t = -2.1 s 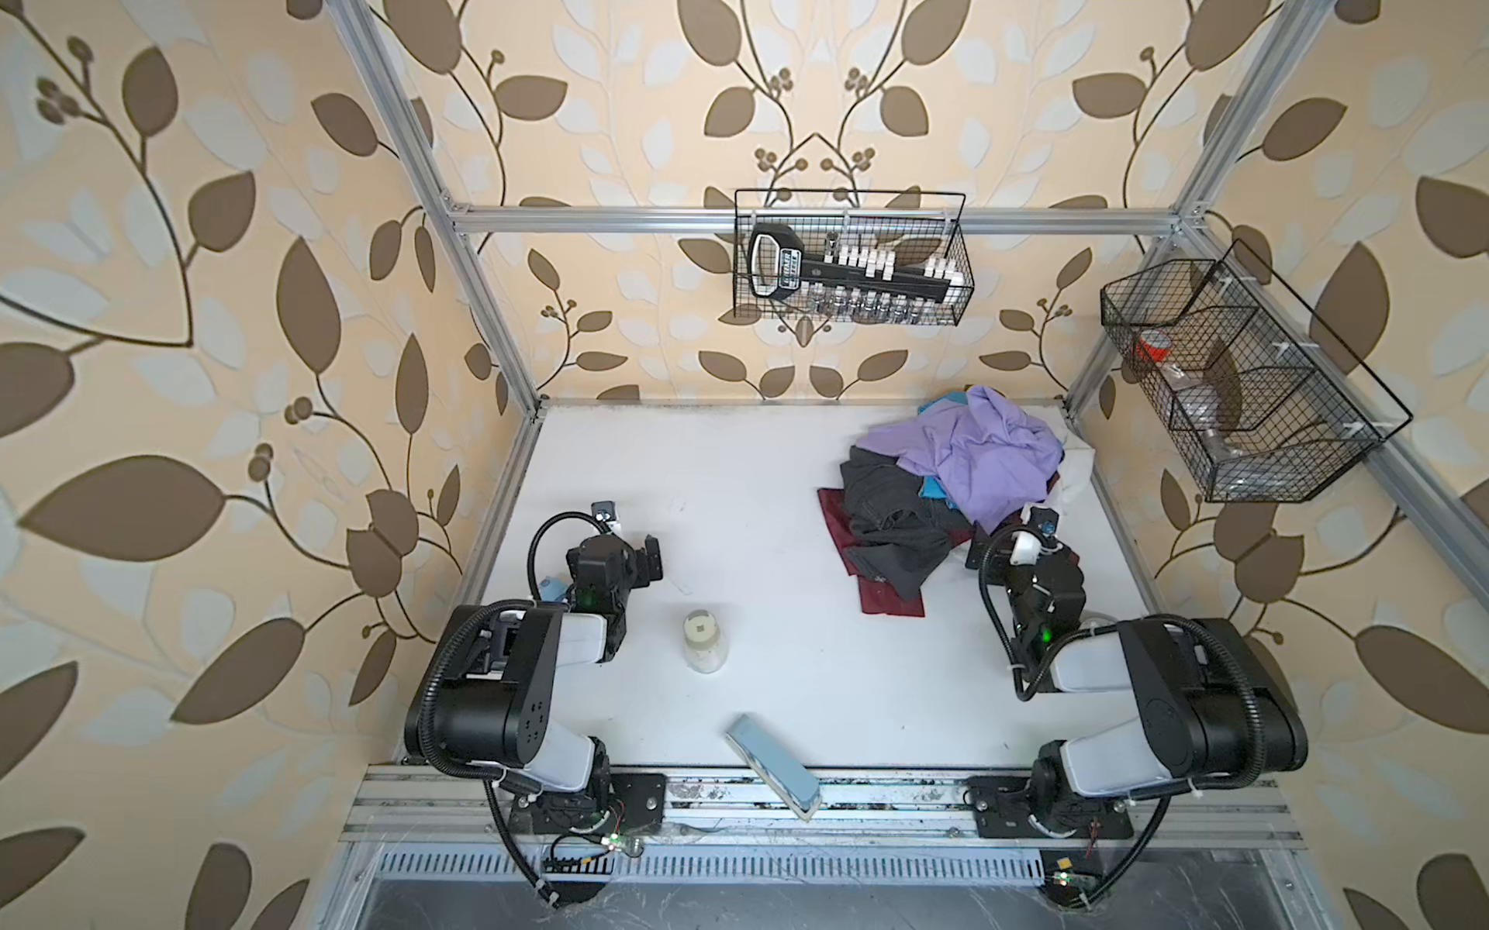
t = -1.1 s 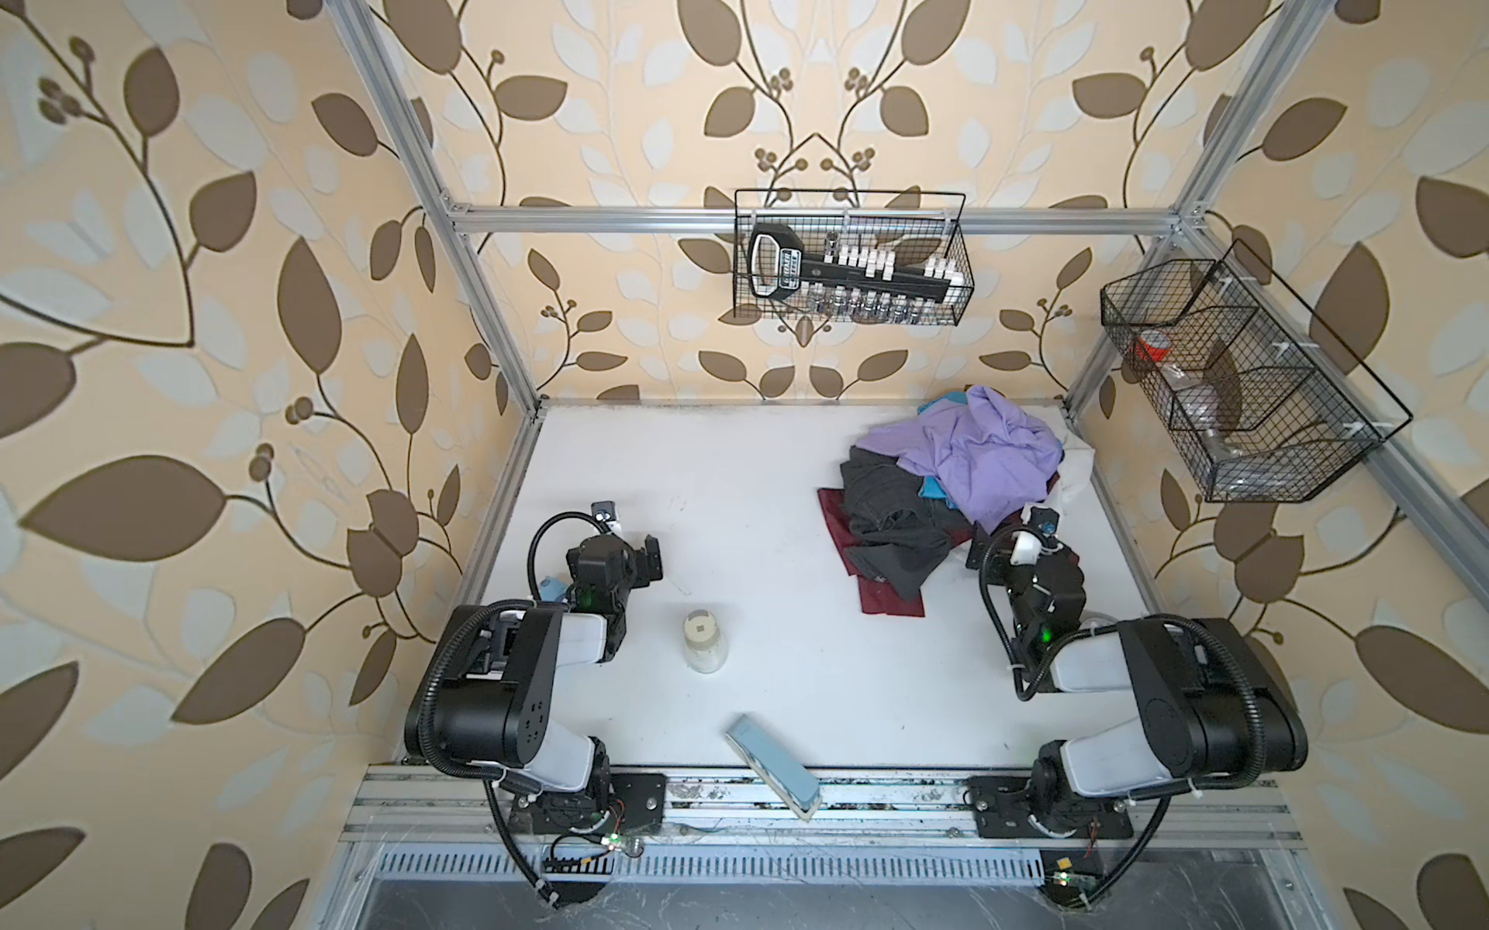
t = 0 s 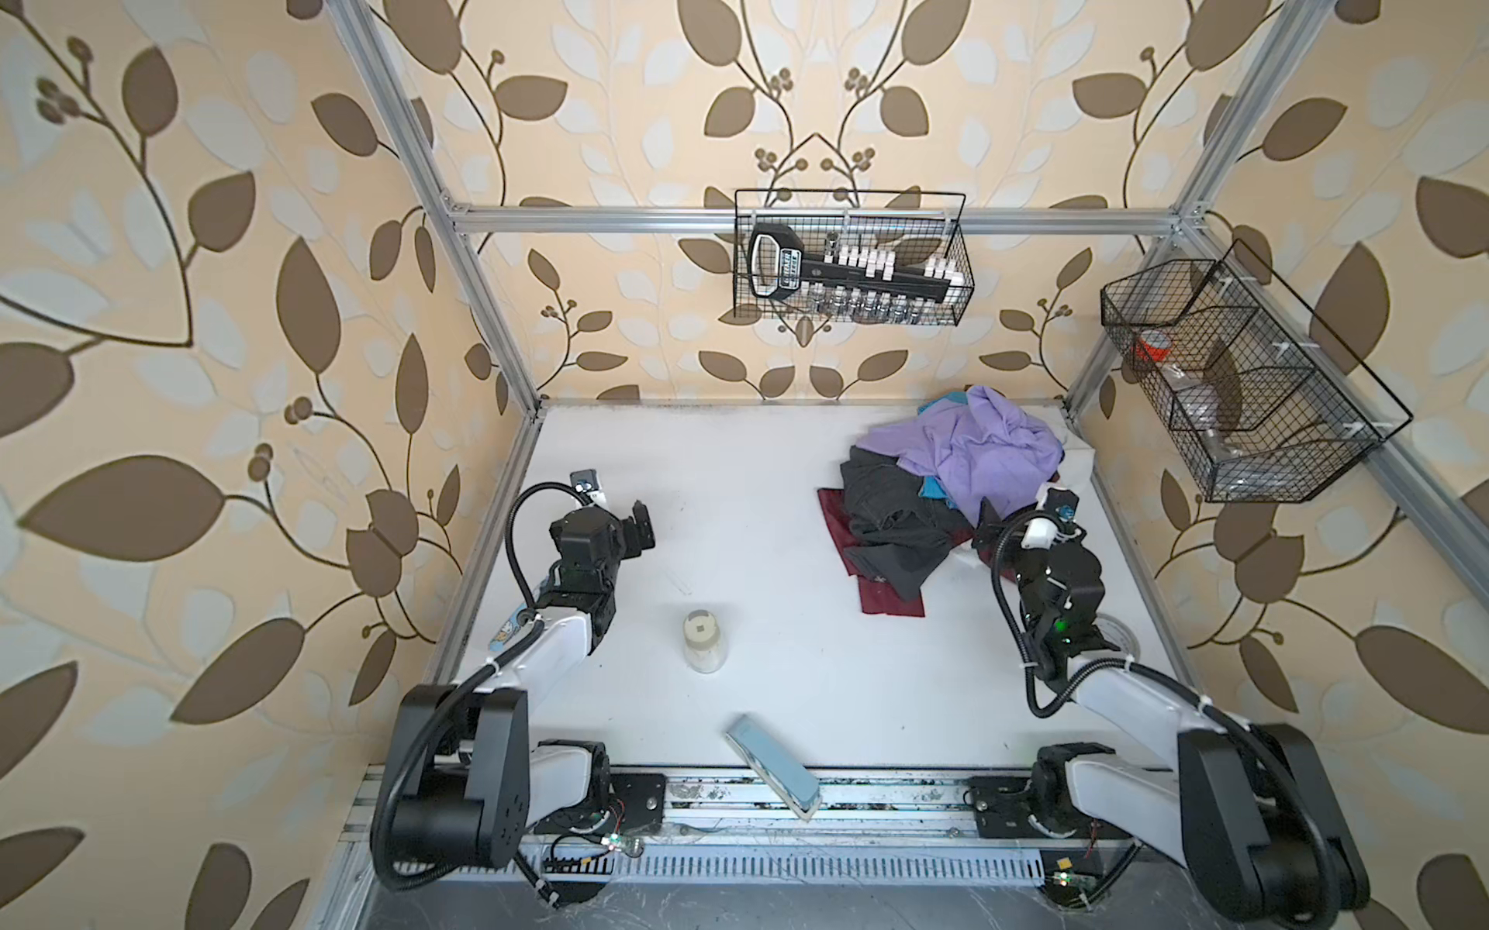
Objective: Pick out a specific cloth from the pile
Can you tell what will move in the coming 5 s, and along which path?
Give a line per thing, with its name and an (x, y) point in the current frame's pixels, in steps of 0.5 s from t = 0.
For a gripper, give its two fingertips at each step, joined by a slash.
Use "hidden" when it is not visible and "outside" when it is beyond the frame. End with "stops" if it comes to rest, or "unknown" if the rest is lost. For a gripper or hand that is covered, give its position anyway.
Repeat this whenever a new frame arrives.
dark grey cloth: (900, 518) (900, 518) (900, 518) (899, 518) (896, 511) (900, 494) (911, 477) (922, 443) (947, 353) (948, 274) (881, 316)
lavender cloth: (975, 451) (975, 451) (975, 451) (974, 451) (976, 448) (994, 445) (1019, 446) (1024, 470) (1018, 515) (1024, 609) (1024, 609)
turquoise cloth: (945, 451) (945, 451) (945, 451) (945, 451) (946, 449) (954, 442) hidden hidden (988, 478) (993, 556) (993, 556)
maroon cloth: (926, 539) (926, 539) (926, 539) (926, 538) (925, 535) (930, 533) (935, 525) (935, 523) (933, 520) (924, 505) (924, 500)
left gripper: (565, 514)/(640, 502) (663, 497)/(721, 506) (721, 532)/(767, 561) (729, 542)/(773, 575) (731, 543)/(775, 578) stops
right gripper: (984, 500)/(1054, 498) (940, 480)/(1002, 473) (850, 500)/(893, 480) (854, 518)/(881, 496) (858, 498)/(871, 489) (873, 443)/(882, 437) (906, 396)/(913, 391) (934, 349)/(940, 343) (990, 244)/(997, 237) (1008, 149)/(1018, 142) (923, 196)/(932, 188)

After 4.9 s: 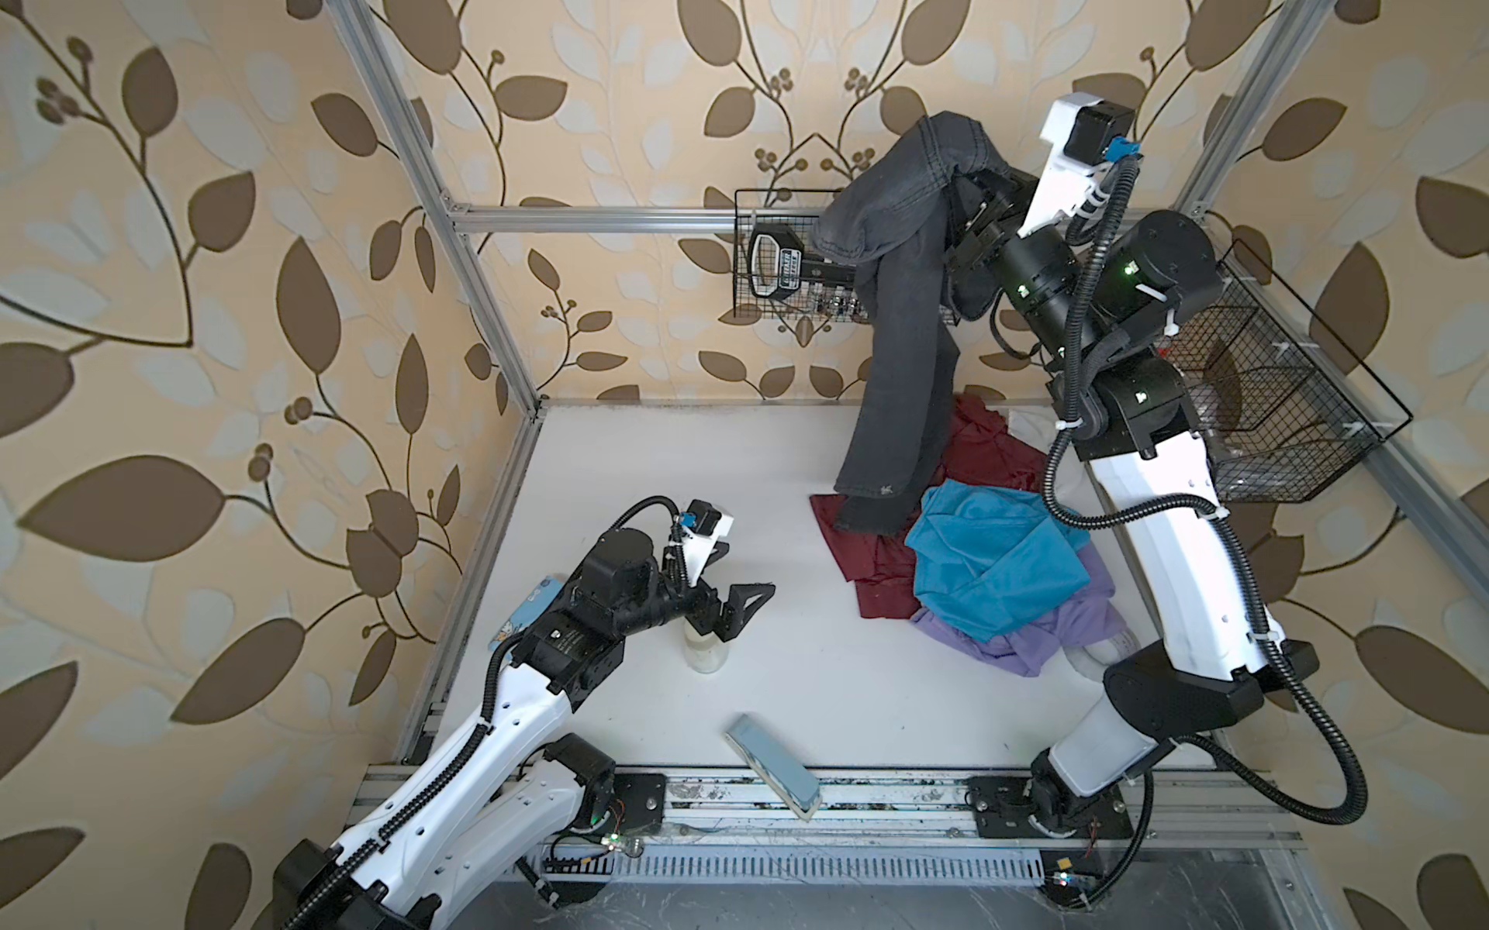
dark grey cloth: (907, 291) (777, 414) (755, 449) (742, 481) (742, 486) (749, 486) (744, 488) (698, 496) (654, 503) stops
right gripper: (956, 170)/(965, 163) (793, 298)/(798, 288) (777, 366)/(781, 358) (773, 435)/(777, 428) (789, 449)/(793, 442) (824, 439)/(828, 433) (805, 472)/(810, 465) (781, 470)/(785, 462) (724, 472)/(726, 459) (729, 474)/(730, 448) (835, 456)/(870, 437)

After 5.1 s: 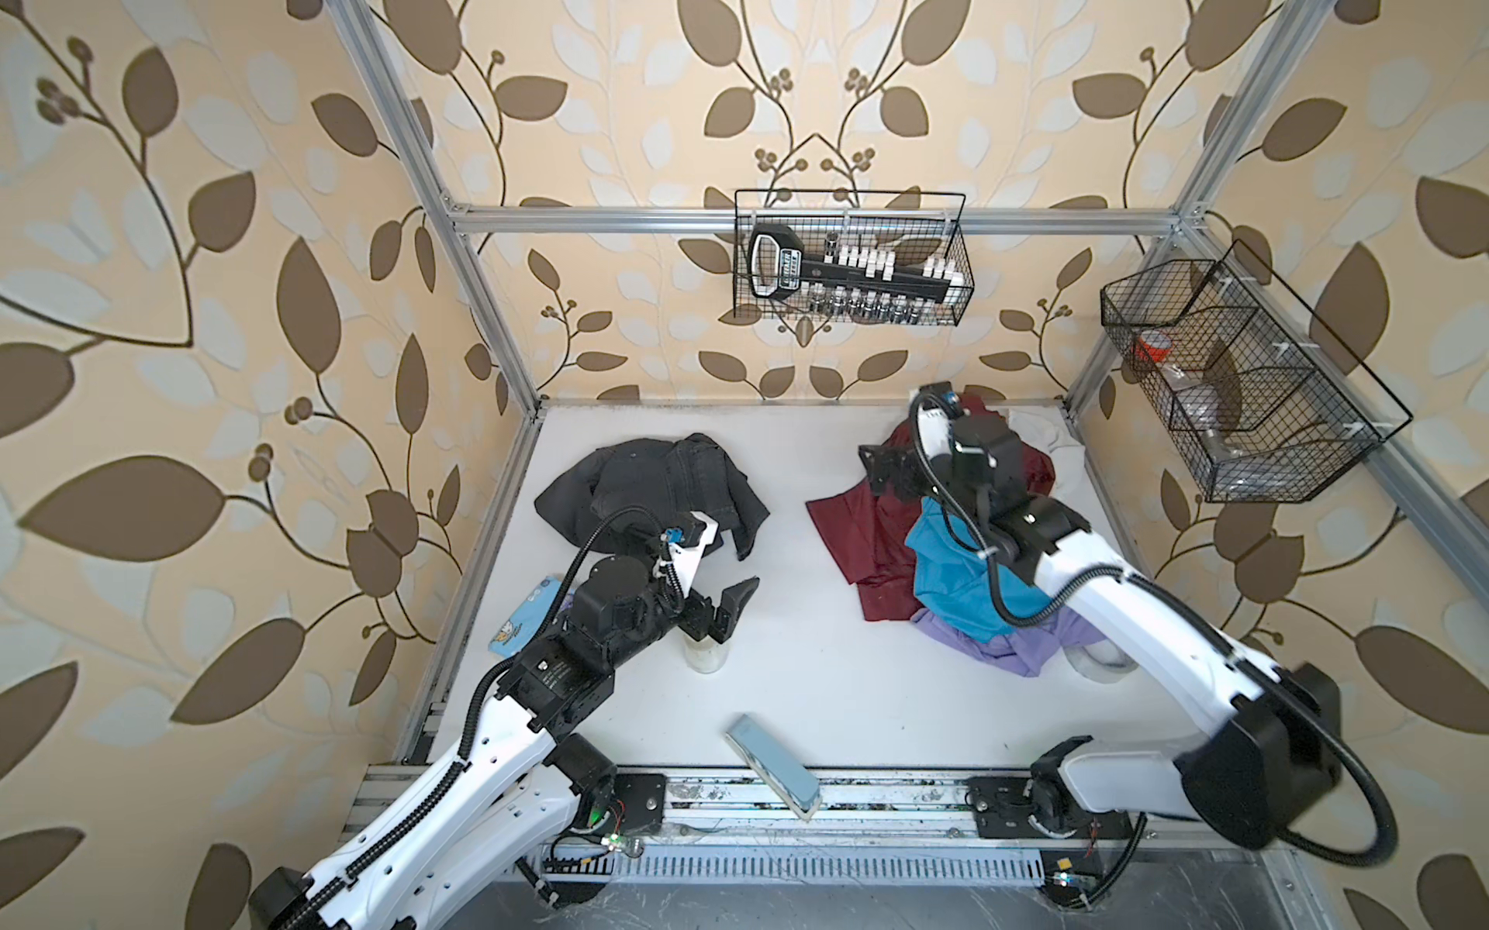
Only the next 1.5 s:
left gripper: (698, 546)/(758, 579) (598, 558)/(684, 565) (581, 558)/(660, 556) (585, 553)/(658, 548)
right gripper: (861, 451)/(905, 435) (989, 530)/(1068, 530) (982, 530)/(1050, 528) (979, 528)/(1047, 525)

